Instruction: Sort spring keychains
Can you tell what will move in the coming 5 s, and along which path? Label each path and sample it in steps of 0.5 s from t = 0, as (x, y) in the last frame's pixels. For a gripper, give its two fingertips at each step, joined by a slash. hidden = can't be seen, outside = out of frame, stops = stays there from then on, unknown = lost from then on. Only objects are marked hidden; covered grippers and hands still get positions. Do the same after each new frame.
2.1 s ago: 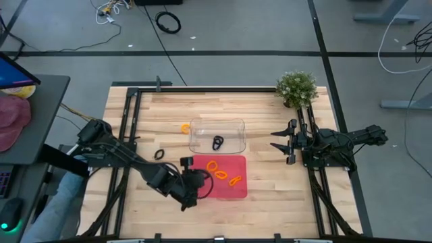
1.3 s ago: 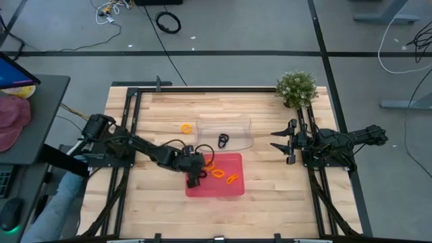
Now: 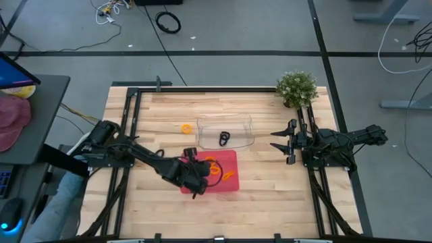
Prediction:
clear plastic container: (225, 132) (225, 132) (220, 140) (210, 144) (210, 144) (212, 138) (213, 131) (216, 127) (217, 126) stops
pink plastic lid: (209, 171) (209, 171) (209, 178) (206, 190) (206, 190) (207, 181) (208, 173) (208, 173) (209, 169) (210, 167) (212, 164)
black spring keychain: hidden hidden hidden (192, 155) (193, 156) (195, 149) (196, 141) hidden hidden (200, 137) (200, 135)
black spring keychain: (225, 136) (225, 136) (221, 138) (208, 157) (208, 157) (209, 150) (211, 142) hidden hidden (214, 137) (215, 135)
black spring keychain: (223, 141) (223, 141) (218, 143) (205, 160) (205, 160) (207, 152) (209, 144) hidden hidden (212, 140) (212, 137)
orange spring keychain: (210, 161) hidden (211, 168) (209, 178) (209, 178) hidden hidden (213, 165) hidden hidden hidden
orange spring keychain: (214, 170) (214, 170) (213, 177) (211, 188) (211, 188) hidden hidden (213, 176) (214, 175) (215, 173) (216, 171)
narrow orange spring keychain: (227, 175) (227, 175) (227, 182) (225, 193) (225, 193) (225, 188) (225, 184) (225, 184) (226, 181) (227, 179) (229, 177)
robot's left gripper: (204, 165)/(204, 166) (207, 137)/(208, 139) (198, 138)/(204, 154) (185, 146)/(190, 161) (193, 182)/(192, 200) (205, 160)/(206, 175) (222, 170)/(223, 186) (233, 147)/(236, 162) (227, 173)/(225, 189) (229, 150)/(232, 164) (213, 174)/(212, 191)

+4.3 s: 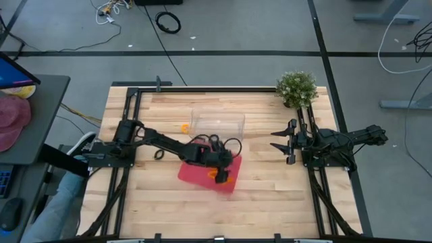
black spring keychain: (159, 155) hidden hidden hidden hidden (180, 135) (180, 135) (180, 135) (180, 135) (181, 139) (186, 147)
black spring keychain: (213, 141) (212, 138) (211, 135) stops
robot's left gripper: (229, 158)/(231, 172) (230, 170)/(230, 185) (183, 173)/(181, 190) (159, 150)/(165, 163) (162, 156)/(163, 159) (179, 153)/(179, 154) (178, 144)/(179, 147) (175, 134)/(181, 143) (177, 130)/(182, 135) (174, 138)/(174, 138) (189, 144)/(189, 144)

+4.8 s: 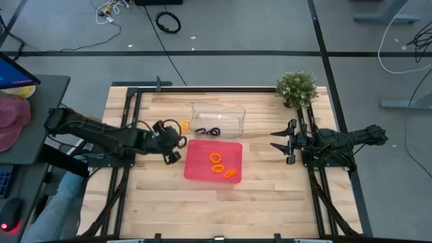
black spring keychain: (182, 142) (194, 158) (201, 168) (204, 172) (204, 172) hidden hidden (212, 138) (217, 117) (222, 123) (224, 126)
robot's left gripper: (181, 137)/(181, 138) (195, 153)/(195, 154) (196, 153)/(197, 160) (197, 156)/(197, 164) (198, 159)/(201, 167) (204, 165)/(206, 172) (206, 163)/(206, 164) (212, 133)/(212, 134) (218, 112)/(219, 114) (212, 115)/(217, 126) (185, 159)/(187, 171)

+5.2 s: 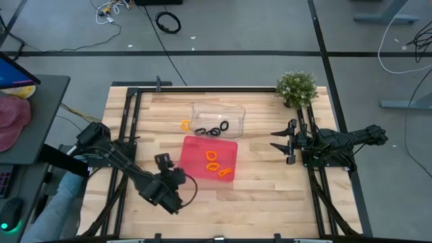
clear plastic container: (217, 121) (217, 121) (217, 121) (217, 121) (217, 121) (217, 121) (212, 118) (204, 113) stops
pink plastic lid: (208, 159) (210, 158) (223, 157) stops
black spring keychain: (200, 131) (200, 131) (200, 131) (200, 131) (200, 131) (200, 131) (195, 130) (187, 127) stops
black spring keychain: (224, 126) (224, 126) (224, 126) (224, 126) (224, 126) (224, 126) (215, 122) (197, 115) (192, 114) stops
black spring keychain: (215, 132) (215, 132) (215, 132) (215, 132) (215, 132) (215, 132) (209, 129) (199, 125) stops
black spring keychain: (211, 132) (211, 132) (211, 132) (211, 132) (211, 132) (211, 132) (204, 130) (193, 128) stops
orange spring keychain: (186, 125) (186, 125) (186, 125) (186, 125) (186, 125) hidden hidden hidden (189, 143) (204, 155) (206, 153)
orange spring keychain: (211, 156) (212, 155) (225, 155) stops
orange spring keychain: (213, 167) (214, 166) (226, 166) stops
narrow orange spring keychain: (225, 172) (226, 171) (238, 171) stops
robot's left gripper: (175, 164)/(178, 175) (176, 162)/(178, 171) (182, 160)/(184, 169) (178, 137)/(181, 145) (182, 131)/(183, 139) (186, 126)/(187, 133) (182, 137)/(182, 137) (170, 128)/(170, 129) (191, 147)/(191, 147) (206, 155)/(205, 161) (207, 154)/(203, 170)

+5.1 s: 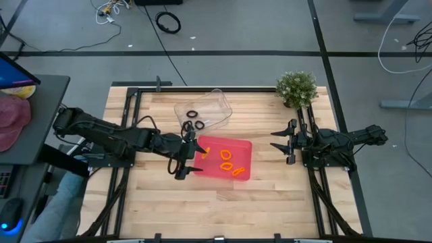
orange spring keychain: (206, 153) (206, 153) (204, 153) (203, 152) (203, 149) (207, 149) (213, 150) (217, 149) (219, 152) (246, 173) (264, 186)
robot's left gripper: (206, 154)/(203, 170) (206, 154)/(203, 170) (205, 153)/(201, 170) (203, 153)/(199, 169) (202, 149)/(198, 166) (209, 150)/(205, 167) (213, 151)/(211, 168) (216, 150)/(214, 167) (216, 150)/(213, 167) (215, 152)/(212, 168) (212, 151)/(210, 167)

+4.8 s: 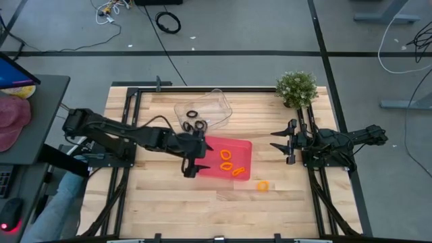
robot's left gripper: (213, 151)/(210, 167) (213, 151)/(211, 167) (211, 154)/(212, 168) (212, 158)/(211, 174) (199, 155)/(197, 171) (175, 138)/(172, 154) (168, 136)/(165, 152) (171, 138)/(170, 154) stops
robot's right gripper: (270, 143)/(271, 134) (270, 143)/(271, 134) (270, 143)/(271, 134) (270, 143)/(271, 134) (270, 143)/(271, 134) (270, 143)/(271, 134) (270, 143)/(271, 134) (272, 141)/(272, 132) (302, 160)/(294, 150) (269, 170)/(270, 161) (260, 188)/(261, 179)

